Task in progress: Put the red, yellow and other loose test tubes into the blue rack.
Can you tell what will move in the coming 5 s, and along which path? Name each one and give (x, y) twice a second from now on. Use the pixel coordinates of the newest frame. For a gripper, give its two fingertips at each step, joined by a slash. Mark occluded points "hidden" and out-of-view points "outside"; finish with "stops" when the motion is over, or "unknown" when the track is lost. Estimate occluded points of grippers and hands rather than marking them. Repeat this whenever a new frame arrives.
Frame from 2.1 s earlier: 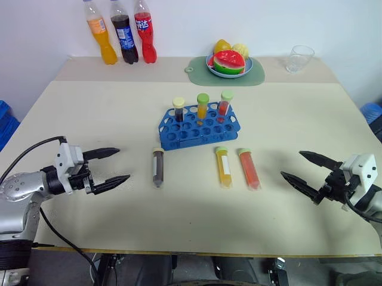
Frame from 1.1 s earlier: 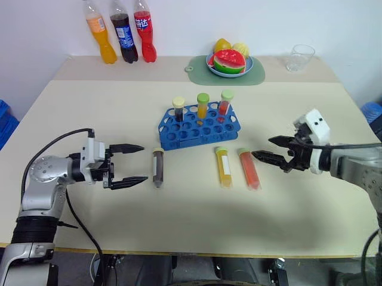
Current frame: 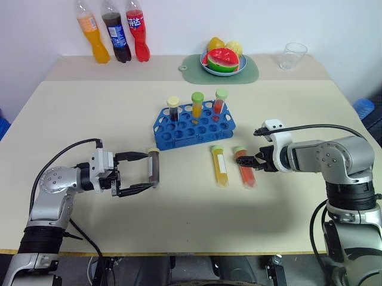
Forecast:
red test tube with light green cap: (245, 167) (250, 167) (237, 146) (231, 131) (225, 115) (225, 118) stops
yellow test tube with light green cap: (220, 166) (220, 166) (219, 166) (219, 167) (219, 167) (219, 167) (220, 167) (221, 167) (219, 166) (217, 155) (200, 119)
left gripper: (149, 155)/(154, 184) (149, 155)/(155, 185) (143, 151)/(152, 177) (137, 145)/(149, 170) (131, 139)/(145, 162) (134, 140)/(148, 163) (138, 142)/(151, 164) (143, 144)/(156, 167) (143, 147)/(155, 171) (141, 148)/(155, 171) (139, 146)/(153, 168)
right gripper: (236, 160)/(247, 160) (240, 163)/(247, 159) (228, 140)/(238, 136) (223, 124)/(235, 121) (219, 108)/(232, 107) (224, 125)/(240, 118) (227, 145)/(245, 133) (215, 157)/(232, 151) (210, 161)/(224, 157) (206, 150)/(216, 144) (191, 111)/(204, 105)

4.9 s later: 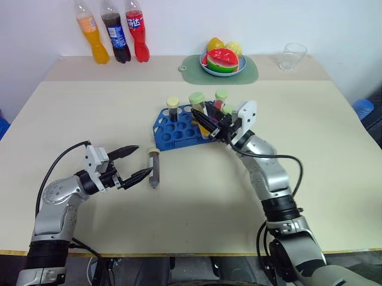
red test tube with light green cap: (226, 120) (223, 118) (222, 116) (220, 113) (221, 113) (222, 113) (224, 113) (226, 111) (227, 112) stops
yellow test tube with light green cap: (201, 117) (198, 119) (197, 115) (195, 110) (194, 109) (197, 109) (202, 113) (206, 119) (206, 123) (208, 120) (209, 121)
half-full red test tube: (218, 105) (216, 103) (214, 101) (212, 99) (212, 98) (213, 99) (213, 99) (213, 98) (214, 99) (217, 98) (218, 99)
left gripper: (139, 147)/(153, 168) (135, 146)/(150, 167) (132, 146)/(147, 167) (128, 147)/(144, 167) (125, 147)/(142, 168) (121, 148)/(138, 169) (119, 147)/(136, 168) (122, 144)/(139, 165) (124, 141)/(140, 160) (126, 136)/(146, 146) (151, 149)/(157, 152)
right gripper: (191, 108)/(205, 102) (189, 110)/(202, 105) (188, 105)/(200, 100) (186, 100)/(199, 96) (186, 98)/(199, 94) (190, 98)/(202, 95) (193, 101)/(209, 96) (195, 106)/(217, 98) (187, 123)/(209, 105) (218, 152)/(233, 127) (226, 170)/(232, 140)

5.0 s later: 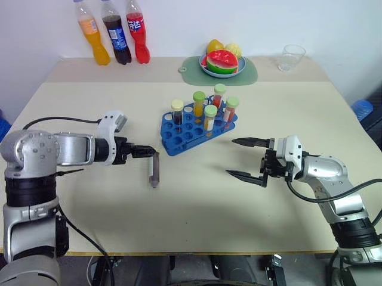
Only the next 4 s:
red test tube with light green cap: (229, 113) (234, 114) (235, 114) (236, 114) (236, 114) (236, 114) (240, 114) stops
yellow test tube with light green cap: (209, 121) (213, 121) (215, 122) (215, 122) (215, 122) (216, 122) (219, 122) (221, 123) (223, 123)
dark test tube with white label: (154, 169) (157, 168) (158, 167) (157, 166) (153, 161) (158, 127) (182, 111) (196, 120) (202, 127)
blue test tube rack: (198, 125) (203, 124) (204, 124) (204, 124) (204, 124) (205, 124) (208, 125) (209, 125) (211, 125)
dark test tube with cream cap: (177, 115) (182, 115) (183, 114) (184, 114) (184, 114) (184, 114) (187, 115) (189, 115) (191, 116)
orange test tube with bright green cap: (198, 107) (202, 107) (204, 107) (204, 107) (204, 107) (205, 107) (208, 107) (210, 108) (211, 108)
half-full red test tube: (217, 99) (222, 99) (223, 100) (224, 100) (224, 100) (225, 100) (228, 101) stops
left gripper: (150, 149)/(156, 152) (158, 151)/(162, 156) (158, 153)/(161, 157) (159, 153)/(162, 153) (156, 150)/(159, 147) (156, 111)/(165, 113) (177, 97)/(190, 105) (193, 108)/(203, 117) (200, 115)/(212, 123)
right gripper: (226, 170)/(232, 141) (226, 168)/(232, 139) (225, 170)/(232, 140) (227, 175)/(233, 144) (229, 180)/(233, 148) (232, 173)/(236, 142) (244, 168)/(250, 138) (247, 168)/(254, 138) (247, 167)/(255, 138)

